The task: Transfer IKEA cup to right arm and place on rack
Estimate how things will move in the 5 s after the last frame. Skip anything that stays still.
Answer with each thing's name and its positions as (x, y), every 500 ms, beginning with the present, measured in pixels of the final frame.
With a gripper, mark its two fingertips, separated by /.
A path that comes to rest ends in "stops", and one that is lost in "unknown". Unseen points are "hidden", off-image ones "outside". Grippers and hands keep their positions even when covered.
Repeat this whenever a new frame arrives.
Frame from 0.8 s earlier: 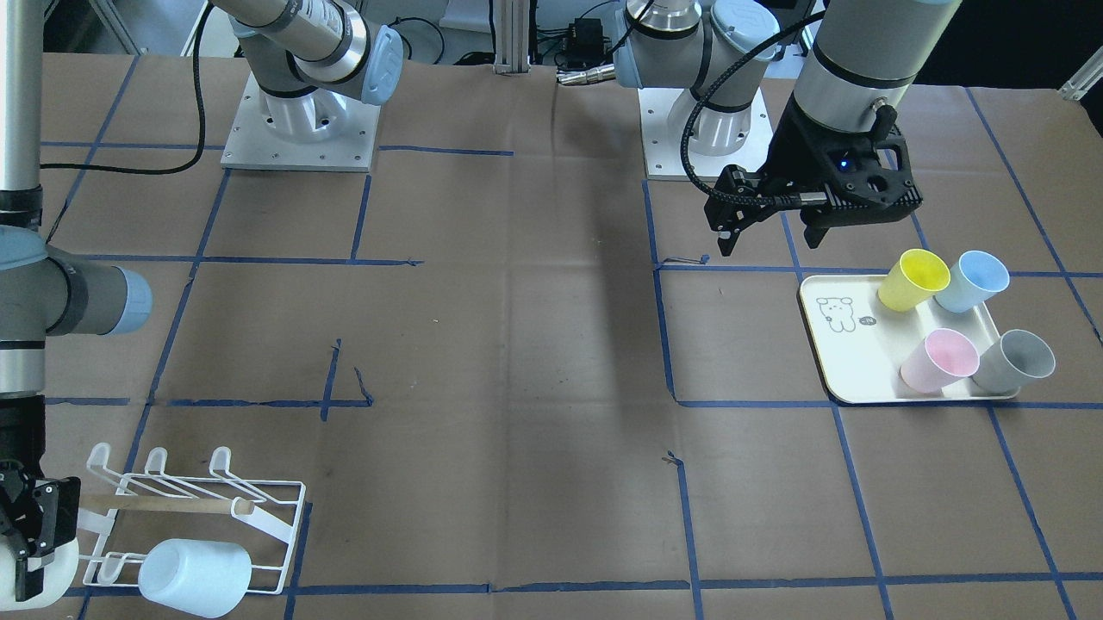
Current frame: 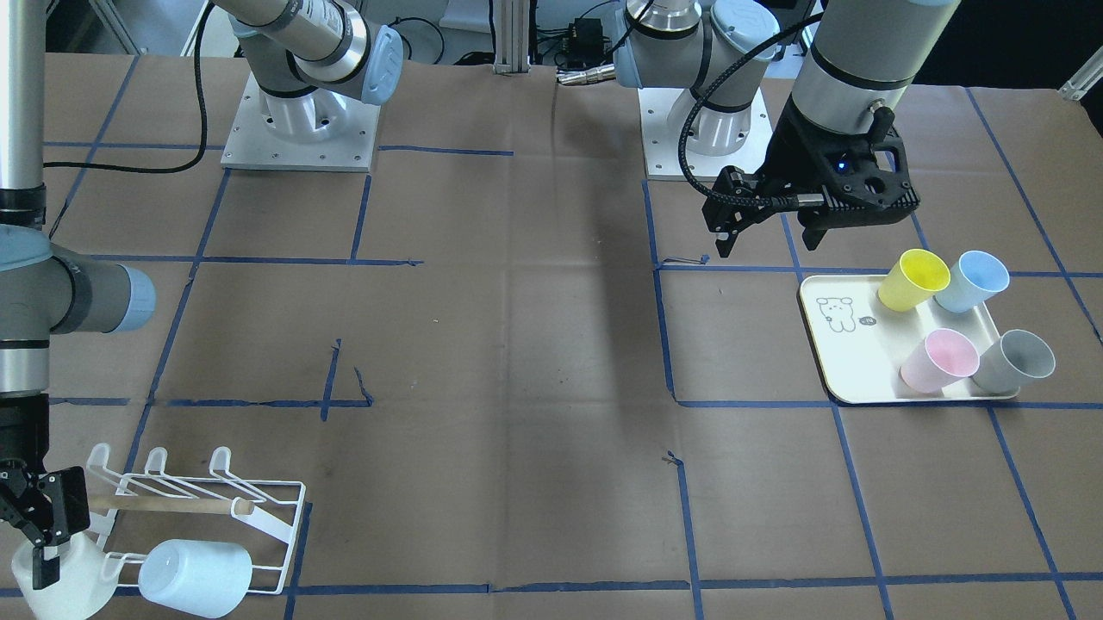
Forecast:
robot's right gripper: (41, 586)/outside (23, 582)/outside (31, 548)/outside (107, 476)/(22, 477) (209, 347)/(123, 344) (283, 251)/(196, 249) (306, 235)/(216, 232) (297, 232)/(206, 227) (313, 223)/(226, 218) (316, 206)/(232, 198) (318, 197)/(235, 189)

